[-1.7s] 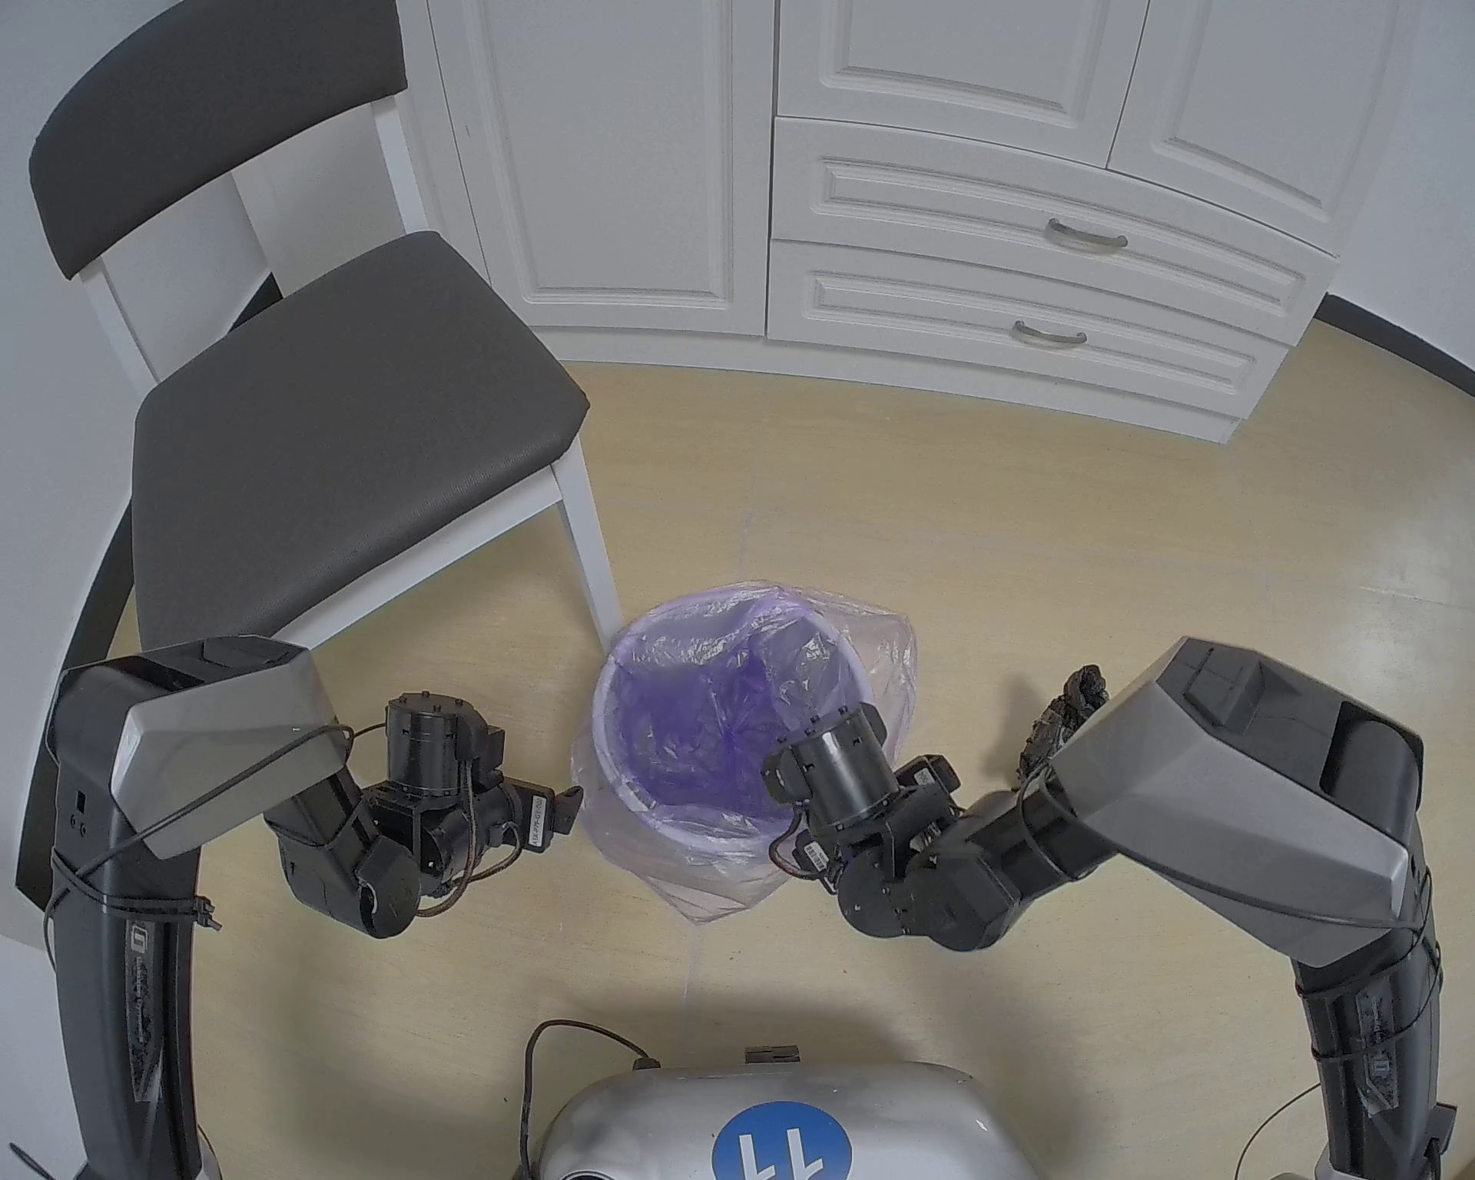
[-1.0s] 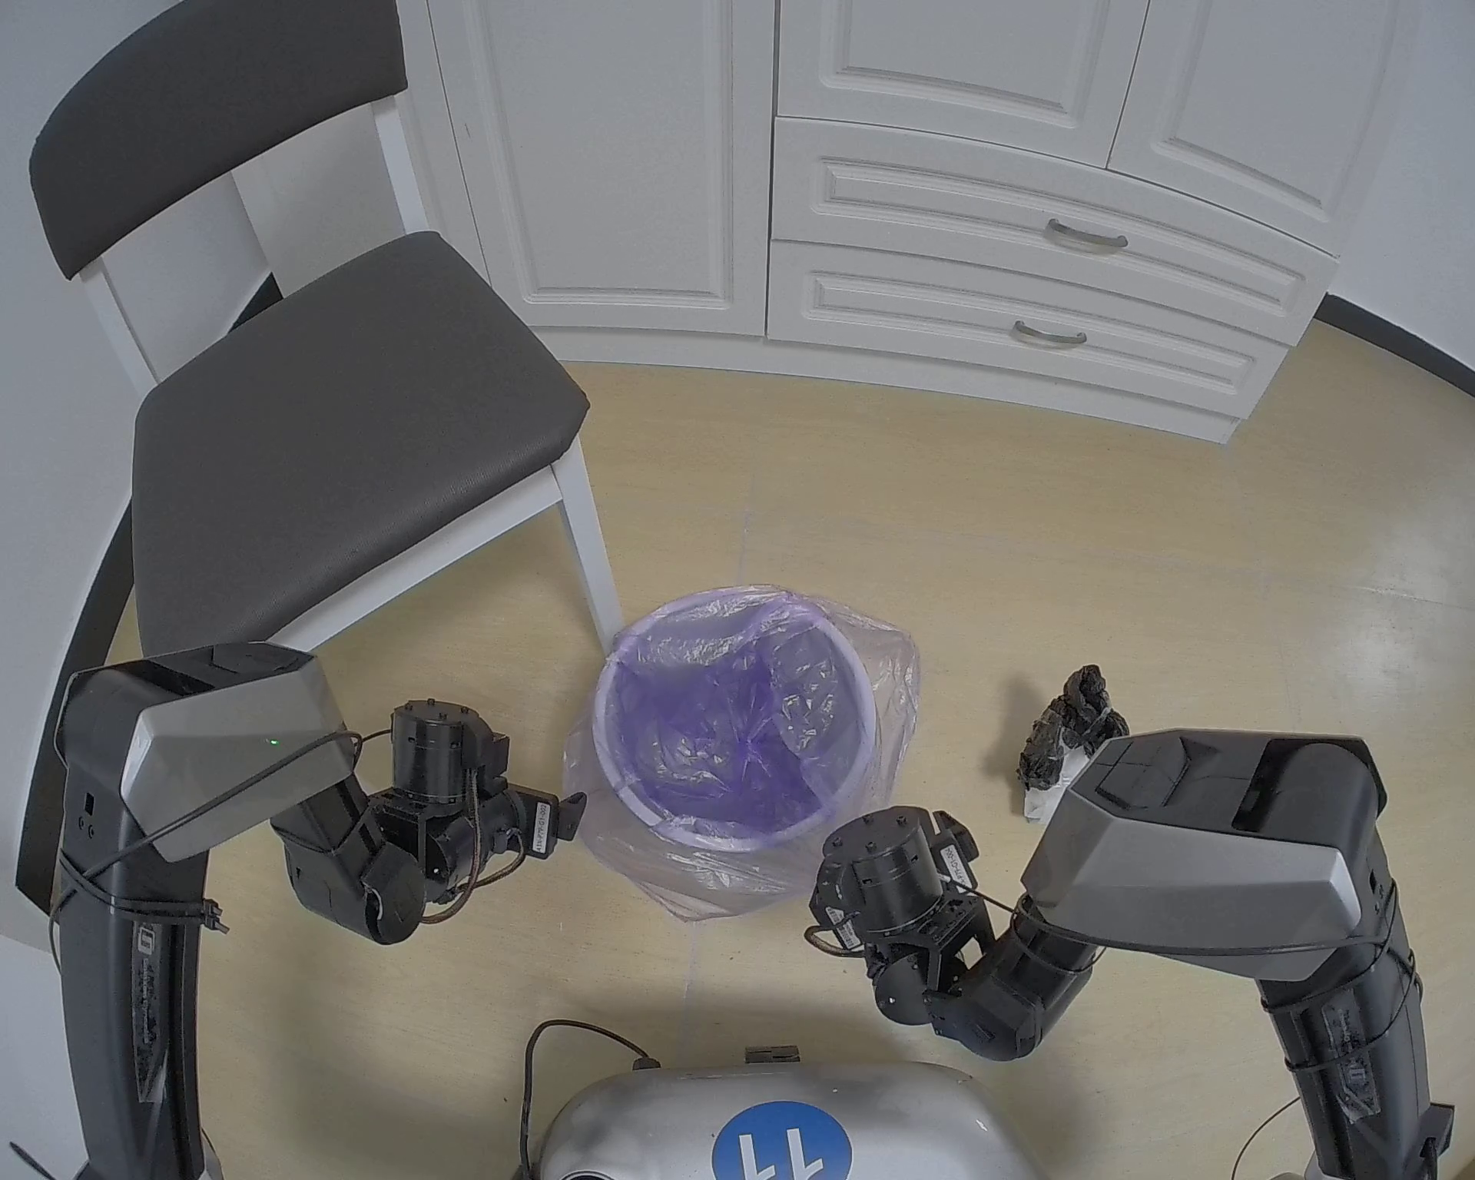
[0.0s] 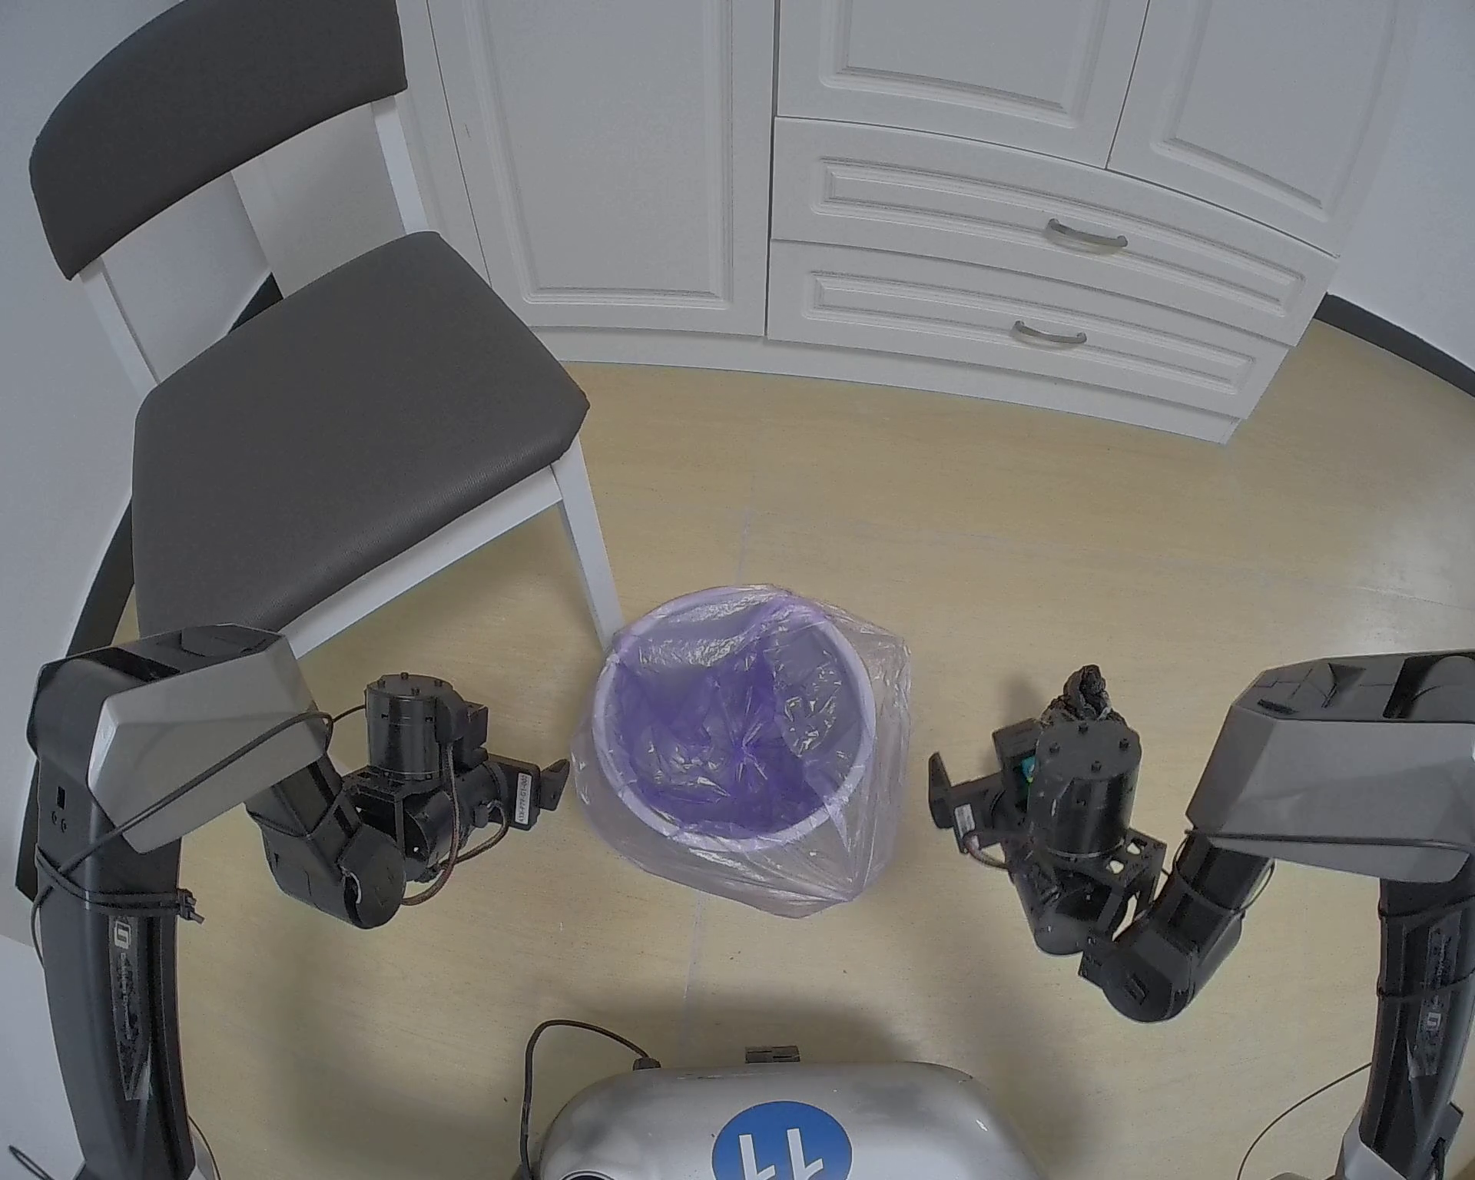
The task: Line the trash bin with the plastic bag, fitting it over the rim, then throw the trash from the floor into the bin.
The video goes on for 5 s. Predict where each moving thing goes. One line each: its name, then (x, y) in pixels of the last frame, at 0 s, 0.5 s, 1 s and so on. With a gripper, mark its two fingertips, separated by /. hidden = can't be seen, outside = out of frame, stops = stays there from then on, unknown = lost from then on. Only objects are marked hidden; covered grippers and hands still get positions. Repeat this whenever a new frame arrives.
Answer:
robot's left gripper: (462, 742)/(559, 765) (460, 735)/(557, 756) (483, 756)/(577, 770) (497, 769)/(590, 778) (459, 749)/(558, 785) (507, 606)/(619, 652) (608, 605)/(707, 666) (618, 605)/(709, 666) (595, 541)/(687, 596) (564, 506)/(658, 558) (564, 503)/(657, 551)
robot's right gripper: (943, 756)/(1056, 716) (920, 756)/(1019, 755) (854, 784)/(944, 798) (869, 799)/(960, 810) (889, 821)/(983, 815) (908, 814)/(1006, 794) (926, 793)/(1026, 761) (933, 795)/(1033, 761) (941, 789)/(1041, 758) stops

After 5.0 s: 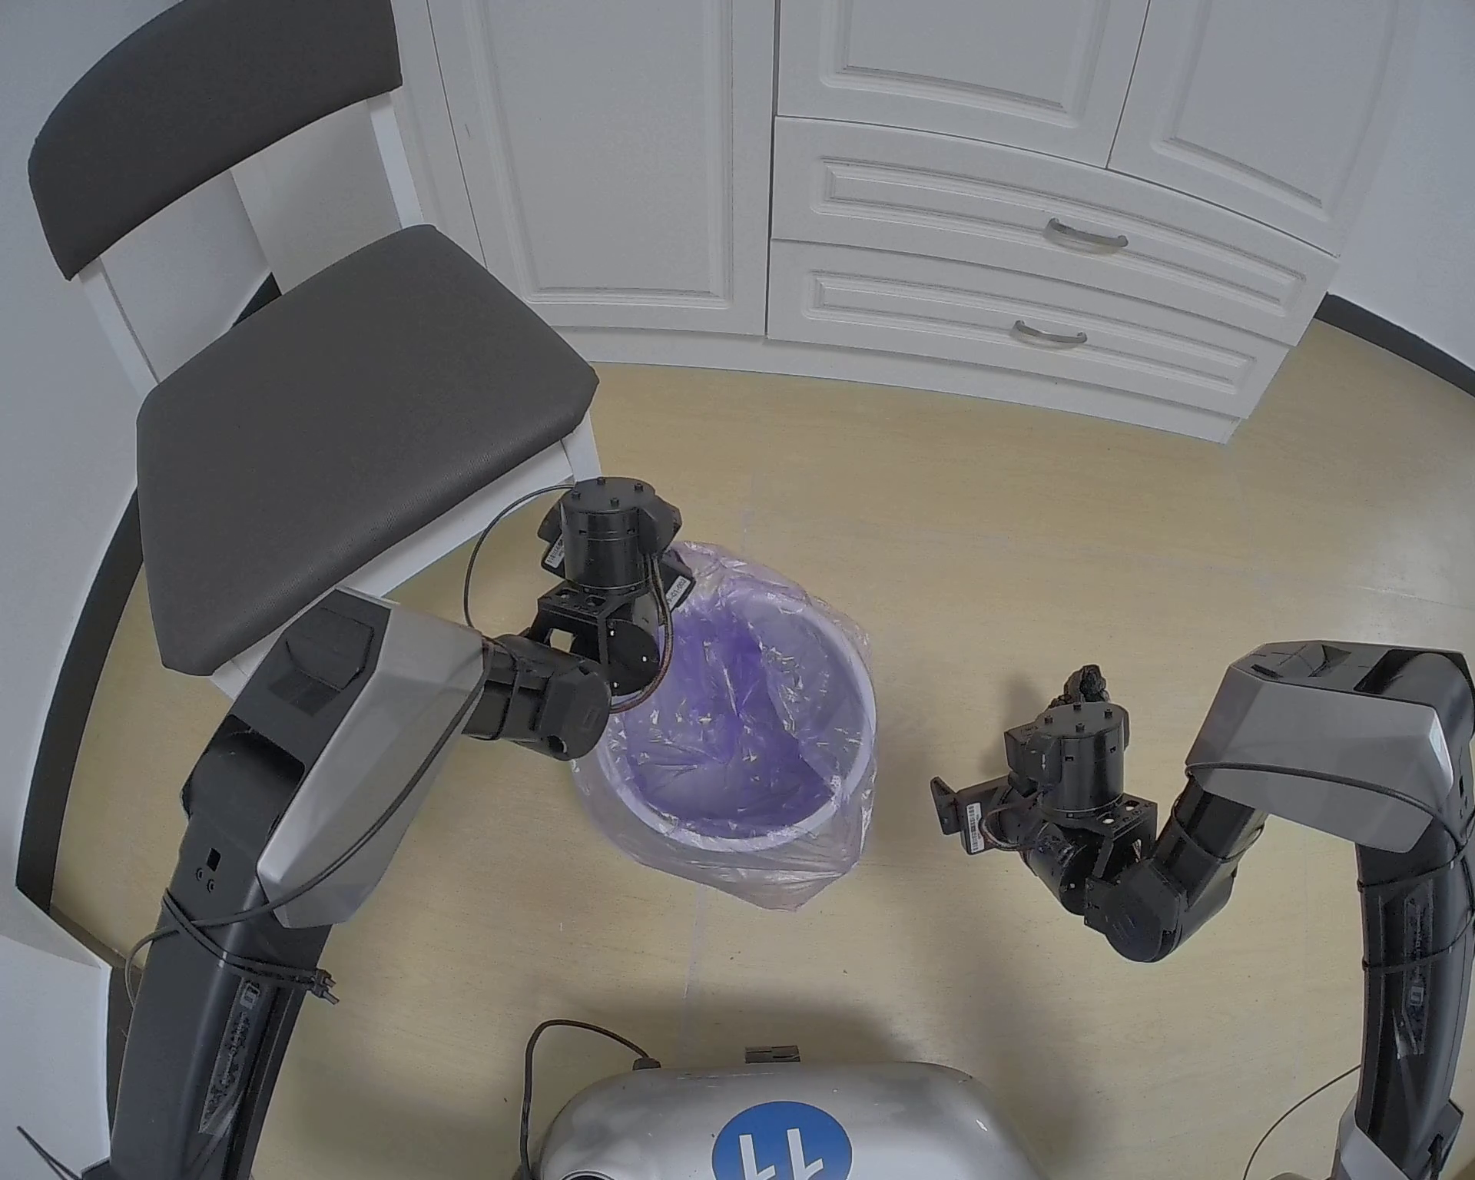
translucent purple plastic bag: (726, 726) (730, 734) (734, 743) (736, 745) (737, 747) (737, 747) (736, 749) stops
robot's left gripper: (564, 503)/(657, 551) (547, 551)/(643, 598) (500, 607)/(598, 654) (467, 645)/(575, 693) (468, 636)/(584, 652) (476, 650)/(586, 648) (477, 688)/(579, 680) (493, 729)/(588, 711) (494, 747)/(586, 724) (475, 705)/(574, 681) (502, 683)/(598, 652)
robot's right gripper: (942, 784)/(1041, 752) (943, 780)/(1043, 749) (954, 763)/(1056, 732) (968, 740)/(1073, 708) (971, 733)/(1077, 702) (972, 730)/(1077, 699) (983, 727)/(1085, 700) (983, 731)/(1084, 704) (982, 733)/(1082, 706) (975, 719)/(1078, 692) (961, 722)/(1068, 693)

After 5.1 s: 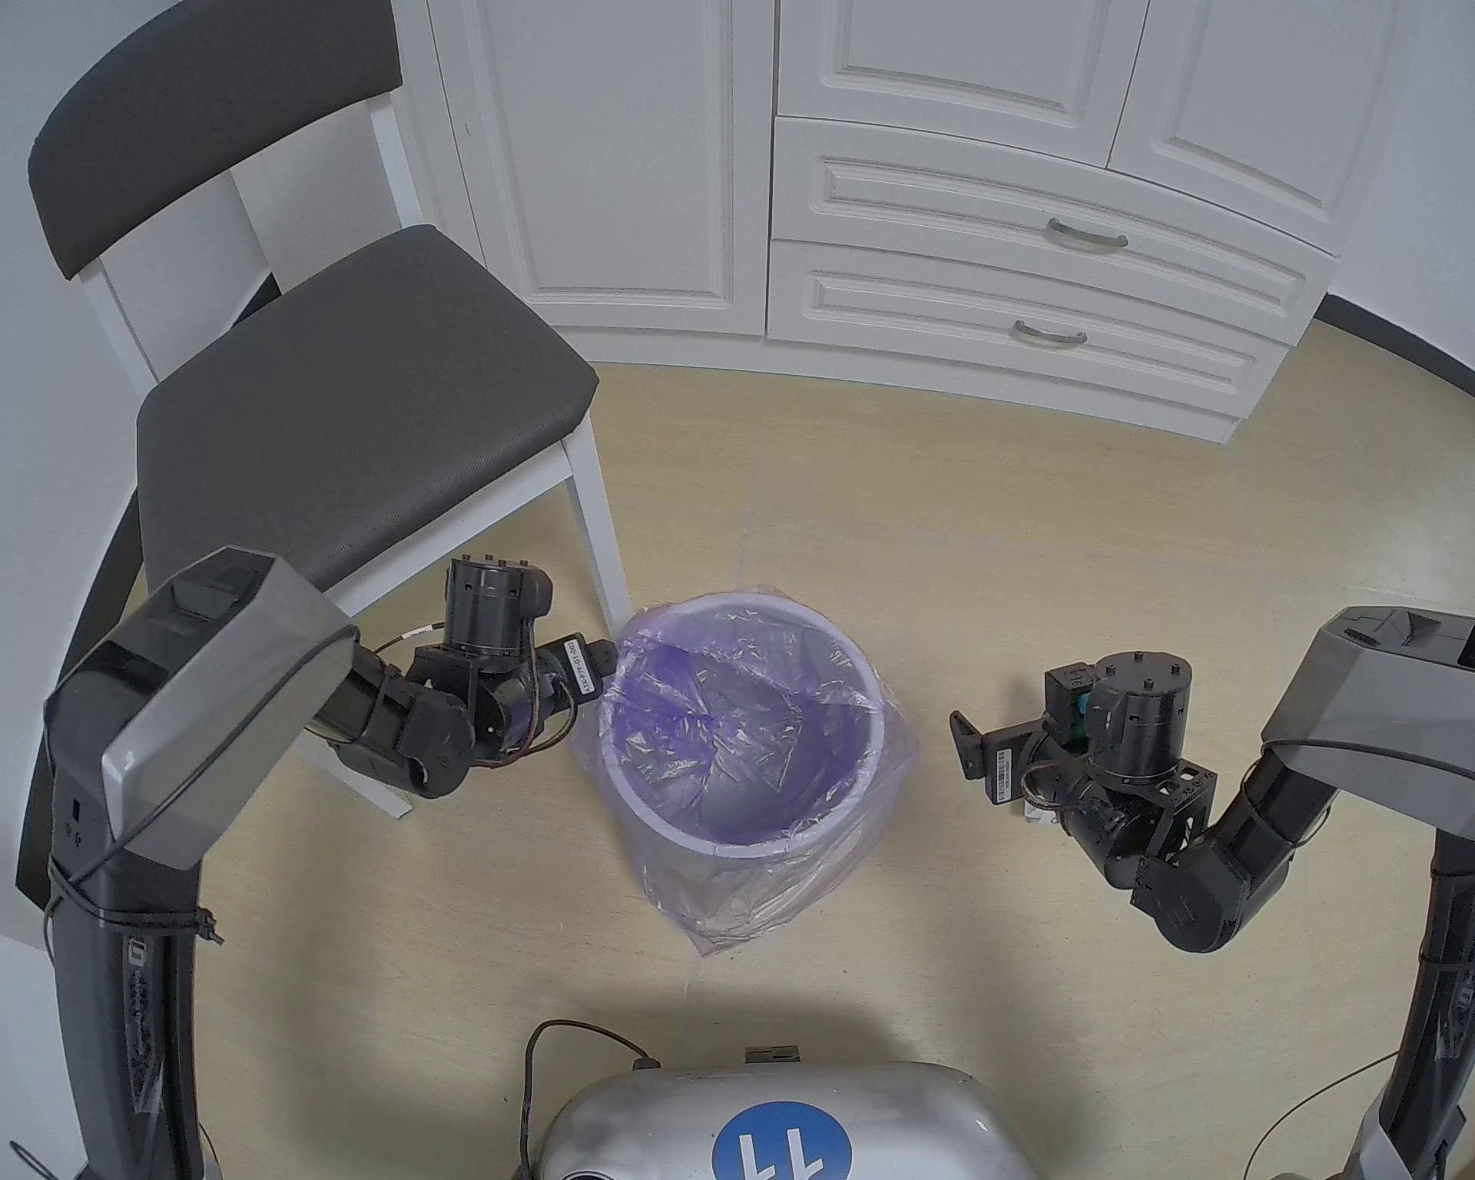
translucent purple plastic bag: (742, 758) (763, 767) (766, 769) (769, 771) (768, 772) (766, 772) (765, 772) (765, 765) (765, 740) stops
robot's left gripper: (512, 687)/(606, 653) (518, 706)/(603, 664) (468, 737)/(560, 709) (523, 785)/(618, 767) (515, 783)/(610, 763) (482, 757)/(582, 754) (465, 744)/(566, 741) (458, 737)/(559, 733) (459, 732)/(560, 728) (461, 727)/(562, 722) (465, 714)/(566, 707)
robot's right gripper: (961, 718)/(1068, 690) (960, 716)/(1068, 688) (963, 716)/(1071, 689) (963, 722)/(1070, 693) (877, 713)/(990, 680) (798, 701)/(896, 634) (782, 685)/(877, 625) (804, 599)/(903, 548) (809, 553)/(908, 511) (823, 578)/(918, 538) (803, 607)/(901, 548)

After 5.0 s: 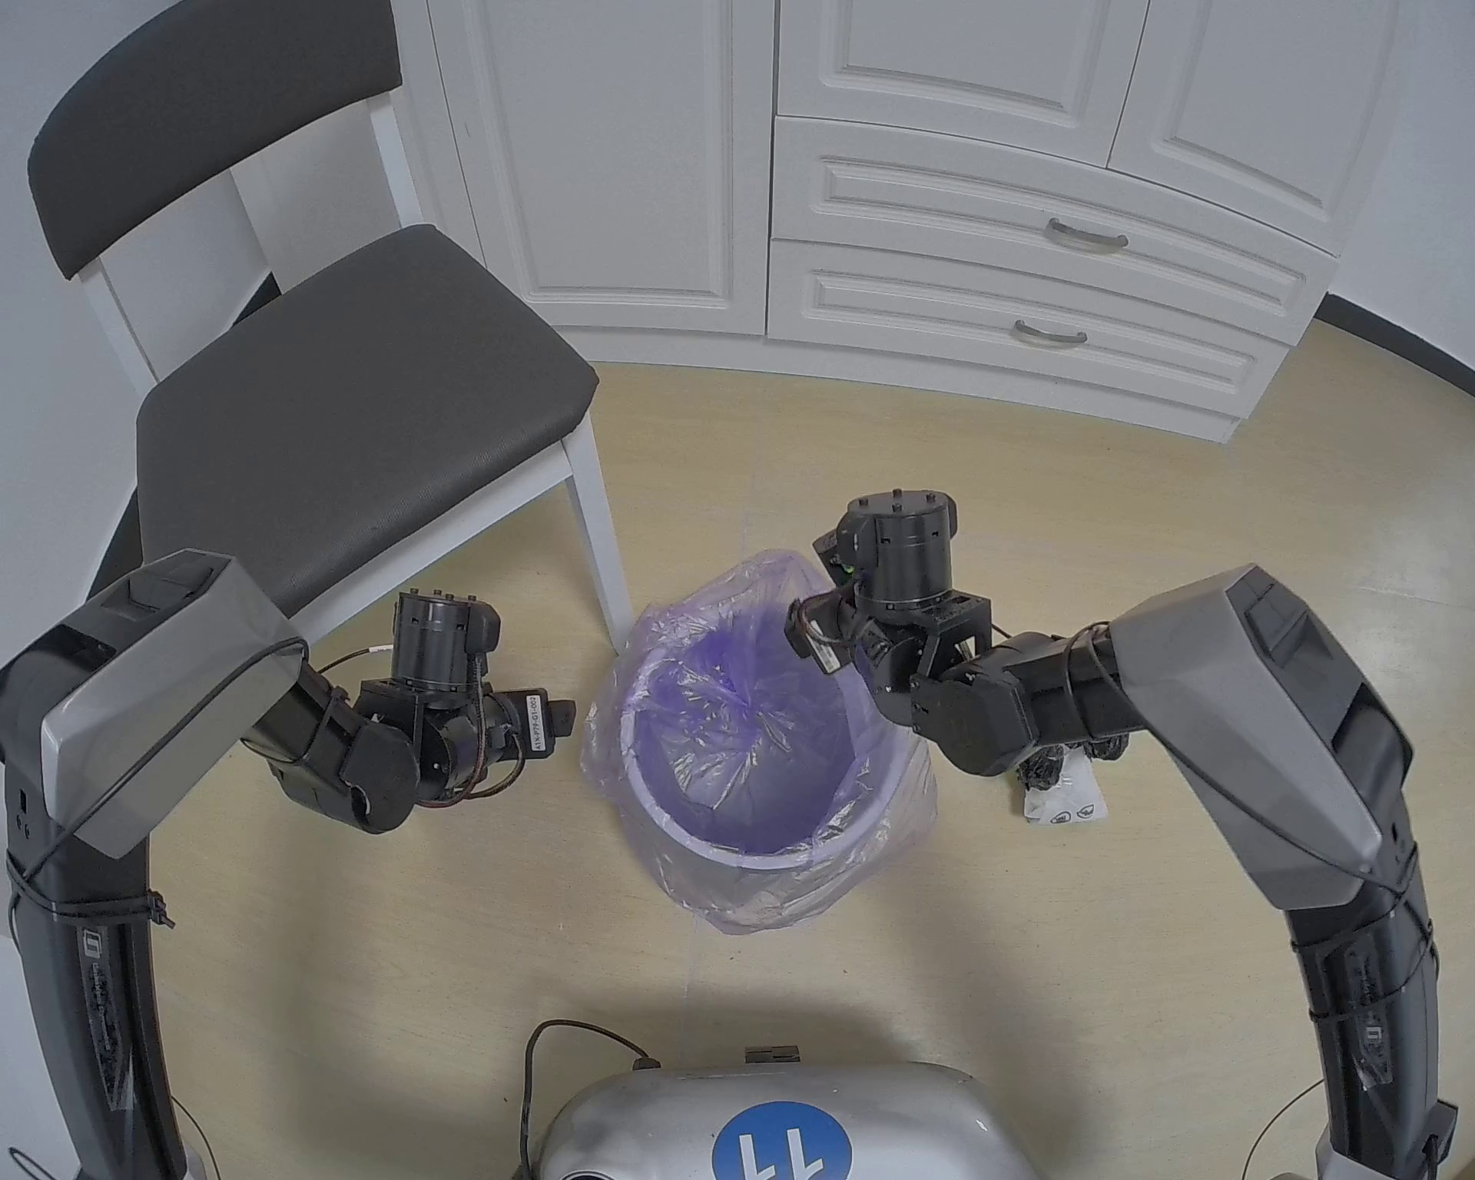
robot's left gripper: (465, 714)/(566, 707) (495, 685)/(597, 673) (516, 687)/(618, 671) (518, 688)/(620, 673) (519, 685)/(621, 670) (534, 692)/(638, 679) (548, 651)/(651, 636) (545, 640)/(643, 623) (536, 660)/(629, 643) (517, 653)/(613, 632) (482, 661)/(583, 642)
robot's right gripper: (803, 607)/(901, 548) (854, 711)/(949, 635) (860, 697)/(962, 626) (838, 761)/(931, 684) (893, 705)/(989, 638) (929, 691)/(1029, 637) (932, 666)/(1032, 625) (932, 650)/(1030, 622) (925, 673)/(1021, 644) (922, 655)/(1024, 619) (817, 664)/(906, 619)

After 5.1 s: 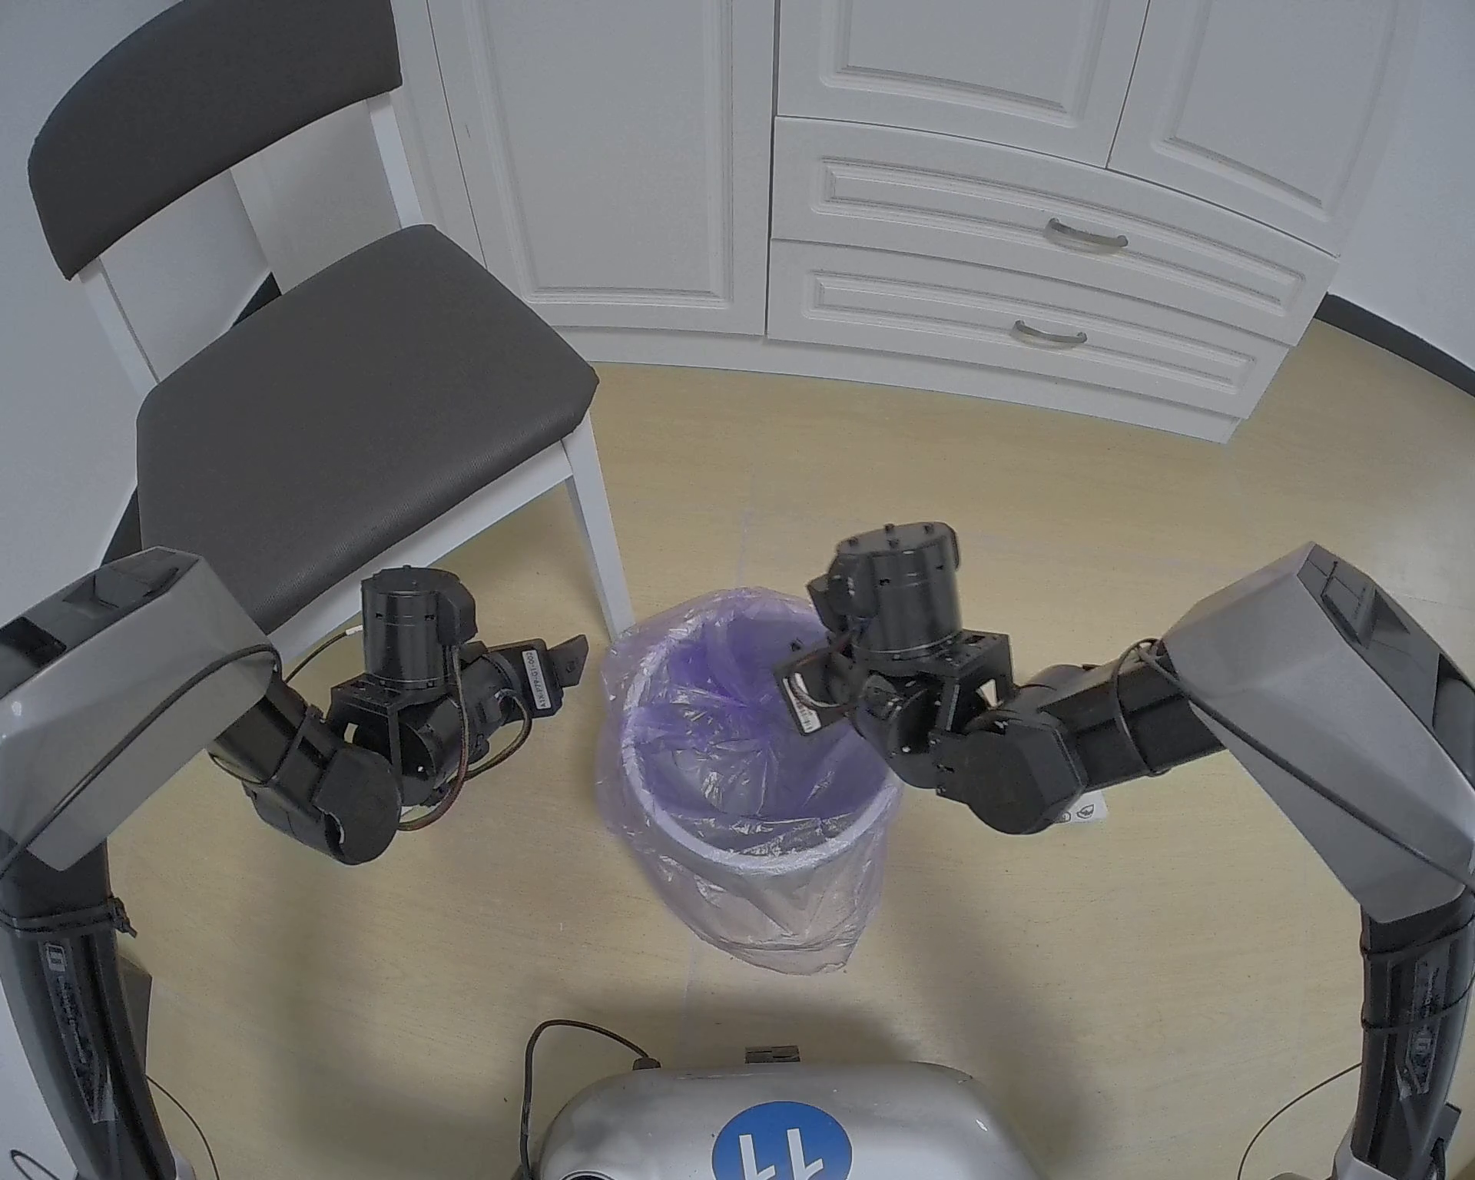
translucent purple plastic bag: (758, 772) (762, 779) (767, 787) (770, 794) (774, 800) (777, 807) (777, 802) (774, 797) stops
round white trash bin: (763, 744) (768, 751) (773, 758) (778, 764) (783, 769) stops
robot's left gripper: (473, 662)/(576, 643) (451, 654)/(556, 637) (453, 642)/(560, 624) (457, 646)/(563, 629) (458, 650)/(565, 634) (458, 648)/(565, 632) (459, 644)/(566, 627) (462, 649)/(568, 632) (482, 680)/(589, 668) (491, 711)/(598, 706) (510, 753)/(613, 751)
robot's right gripper: (802, 646)/(850, 622) (723, 698)/(729, 696) (771, 768)/(776, 766) (807, 805)/(811, 802) (814, 768)/(818, 766) (764, 715)/(770, 712) (757, 740)/(761, 738) (775, 768)/(780, 766) (787, 782)/(791, 780) (788, 791)/(808, 781) (767, 778)/(862, 727)

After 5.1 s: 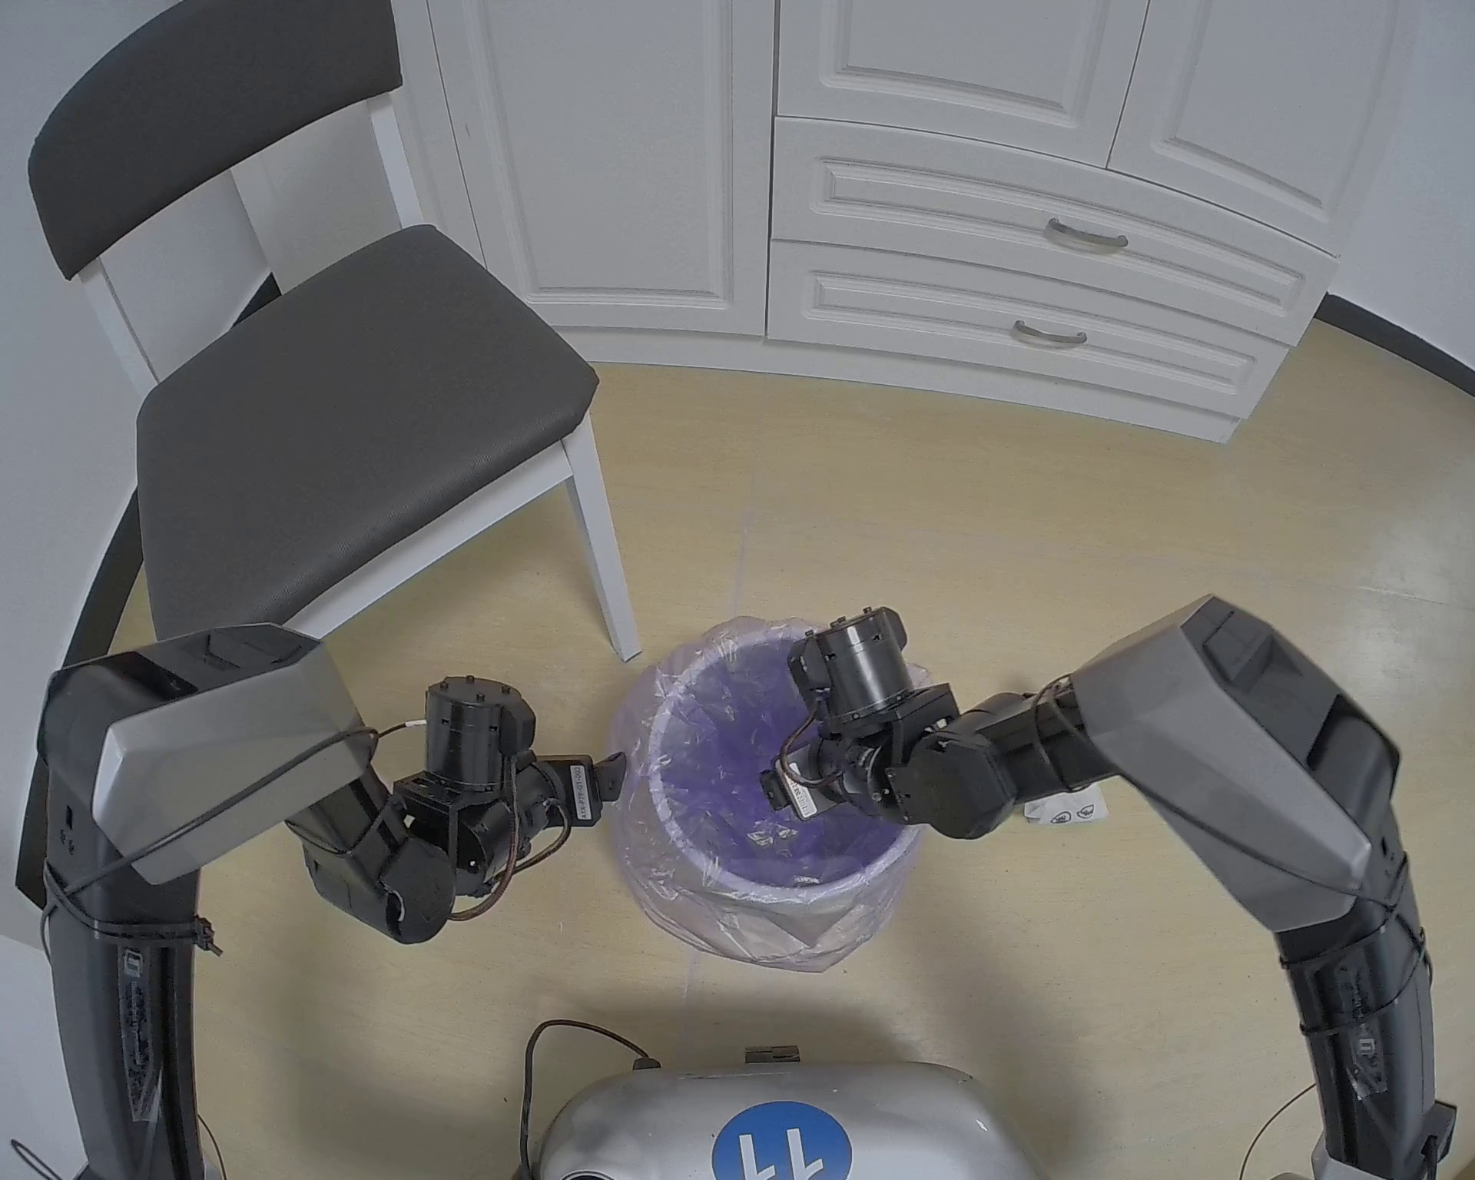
robot's left gripper: (514, 761)/(616, 759) (545, 781)/(644, 774) (514, 812)/(616, 807) (436, 814)/(550, 818) (363, 790)/(491, 811) (303, 735)/(439, 778) (255, 640)/(392, 672) (263, 638)/(397, 658) (274, 638)/(411, 662) (263, 632)/(399, 655) (256, 633)/(392, 655)
robot's right gripper: (775, 774)/(872, 724) (854, 714)/(968, 677) (985, 676)/(1101, 653) (1137, 706)/(1248, 681) (1222, 719)/(1324, 702) (1210, 571)/(1310, 573) (1157, 622)/(1251, 620) (1088, 684)/(1171, 694) (1081, 709)/(1163, 717) (1070, 702)/(1149, 712) (1052, 702)/(1122, 726)

